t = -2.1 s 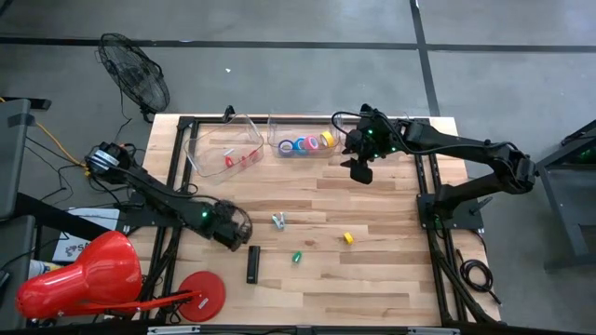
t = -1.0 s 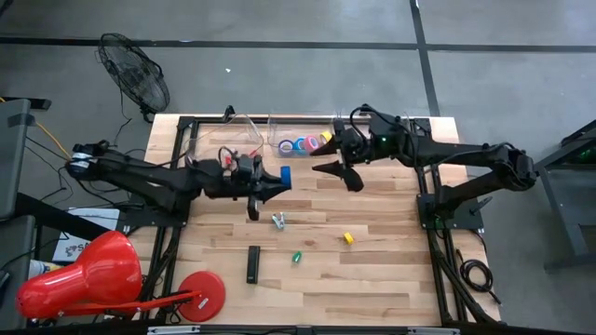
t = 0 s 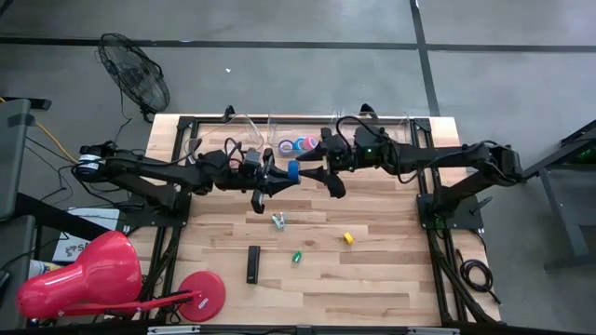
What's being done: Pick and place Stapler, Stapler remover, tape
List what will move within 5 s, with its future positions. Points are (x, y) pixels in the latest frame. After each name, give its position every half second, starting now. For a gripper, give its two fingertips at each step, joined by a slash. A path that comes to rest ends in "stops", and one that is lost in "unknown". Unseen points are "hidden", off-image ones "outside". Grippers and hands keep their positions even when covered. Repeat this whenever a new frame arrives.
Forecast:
blue tape roll: (293, 170) (293, 171) (294, 166) (298, 151) (305, 125) (301, 114) hidden hidden (289, 133) stops
robot's left gripper: (298, 177)/(298, 179) (299, 178)/(298, 180) (299, 174)/(299, 180) (292, 162)/(295, 170) (271, 154)/(277, 161) (257, 159)/(263, 167) (251, 164)/(256, 173) (251, 168)/(256, 176) stops
robot's right gripper: (298, 173)/(297, 161) (297, 168)/(297, 163) (297, 165)/(297, 163) (302, 147)/(303, 146) (322, 113)/(323, 112) (304, 113)/(305, 113) (292, 126)/(294, 126) (293, 134)/(298, 131) (309, 133)/(318, 127) (337, 163)/(343, 154) (350, 208)/(358, 201)

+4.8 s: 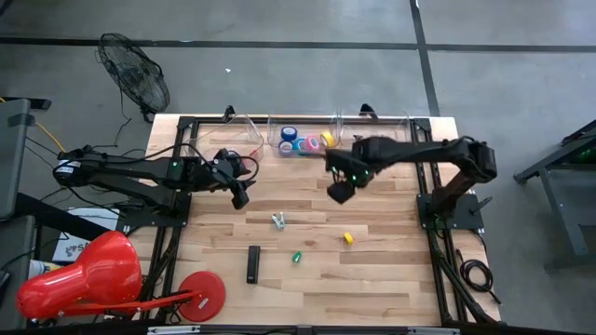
small yellow stapler: (348, 238) hidden hidden hidden hidden hidden (323, 223) (310, 199) (309, 188) (311, 183) (309, 183)
robot's left gripper: (251, 171)/(255, 180) (251, 172)/(255, 181) (251, 173)/(255, 182) (250, 174)/(254, 183) (250, 174)/(254, 183) (250, 174)/(254, 183) (264, 177)/(265, 187) (276, 173)/(276, 185) (294, 169)/(295, 182) (307, 172)/(307, 185) (307, 176)/(306, 188)
robot's right gripper: (345, 192)/(354, 185) (348, 226)/(357, 220) (344, 240)/(353, 235) (346, 246)/(355, 240) (348, 244)/(353, 241) (347, 249)/(350, 247) (329, 238)/(331, 235) (311, 206)/(311, 203) (312, 193)/(310, 191) (315, 188)/(313, 186) (312, 193)/(310, 192)

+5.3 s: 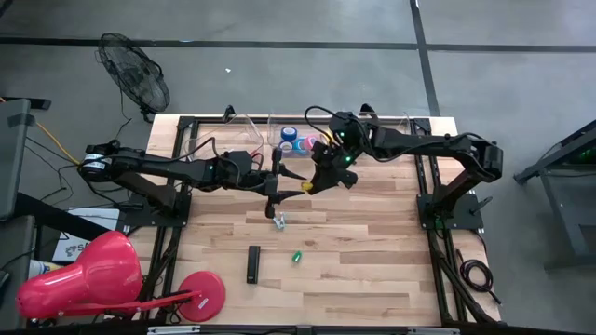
small yellow stapler: (307, 186) (306, 188) (306, 191) (305, 194) (304, 196) (306, 193) (282, 160) hidden hidden hidden hidden
robot's left gripper: (306, 179)/(305, 191) (309, 183)/(307, 195) (309, 186)/(307, 194) (307, 192)/(307, 196) (306, 193)/(306, 197) (307, 189)/(306, 192) (280, 156)/(281, 159) (248, 136)/(250, 137) (244, 144)/(247, 145) (244, 146)/(251, 147) (242, 139)/(251, 141)
robot's right gripper: (311, 194)/(309, 192) (309, 195)/(308, 193) (310, 197)/(308, 195) (309, 201)/(307, 200) (307, 203)/(306, 201) (312, 199)/(308, 196) (328, 185)/(329, 179) (328, 178)/(330, 172) stops

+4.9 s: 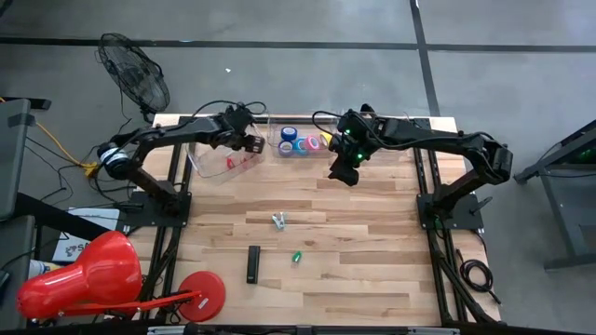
robot's left gripper: (243, 142)/(251, 144) (252, 146)/(256, 150) (262, 168)/(262, 168) (263, 183)/(263, 183) (268, 196)/(264, 202) (281, 210)/(267, 221) (282, 216)/(268, 221) (289, 215)/(274, 220) (289, 215)/(274, 219) (279, 218)/(273, 221) (279, 224)/(275, 228)
robot's right gripper: (329, 178)/(330, 171) (336, 182)/(336, 175) (332, 178)/(334, 171) (317, 185)/(323, 178) (319, 205)/(325, 198) (323, 217)/(329, 210) (326, 220)/(331, 213) (328, 222)/(332, 215) stops

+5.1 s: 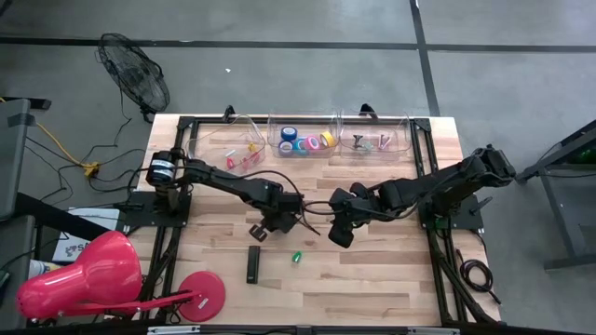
robot's left gripper: (281, 224)/(277, 228) (313, 207)/(310, 212) (318, 198)/(317, 204) (333, 191)/(332, 197) (334, 190)/(333, 196) (336, 191)/(335, 197) (339, 192)/(338, 198) (339, 193)/(338, 199) (339, 193)/(338, 201) (337, 184)/(336, 192) (324, 171)/(324, 183)
robot's right gripper: (332, 223)/(336, 215) (329, 224)/(332, 215) (345, 206)/(349, 197) (356, 198)/(360, 187) (343, 202)/(348, 185) (339, 206)/(342, 189) (340, 202)/(341, 193) (340, 201)/(341, 194) (340, 203)/(341, 197) (342, 199)/(342, 193) (355, 184)/(356, 179)

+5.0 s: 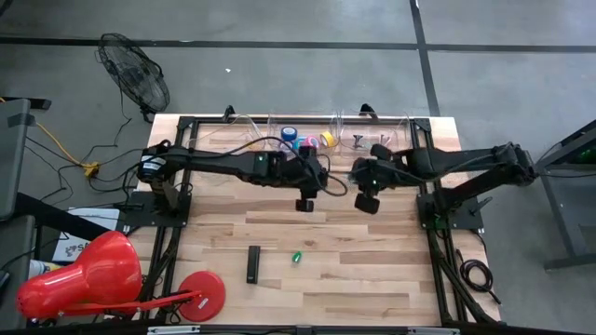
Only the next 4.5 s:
robot's left gripper: (324, 171)/(324, 183) (300, 158)/(302, 169) (292, 147)/(293, 156) (287, 141)/(289, 151) (289, 143)/(290, 152) (284, 148)/(285, 158) (288, 168)/(291, 178) (283, 191)/(291, 199) (283, 228)/(292, 234) (290, 244)/(299, 250)
robot's right gripper: (355, 184)/(356, 179) (372, 143)/(375, 140) (375, 134)/(379, 132) (371, 140)/(375, 138) (370, 140)/(381, 135) (370, 135)/(383, 130) (365, 140)/(378, 133) (363, 169)/(372, 158) (367, 191)/(374, 177) (370, 201)/(376, 185)

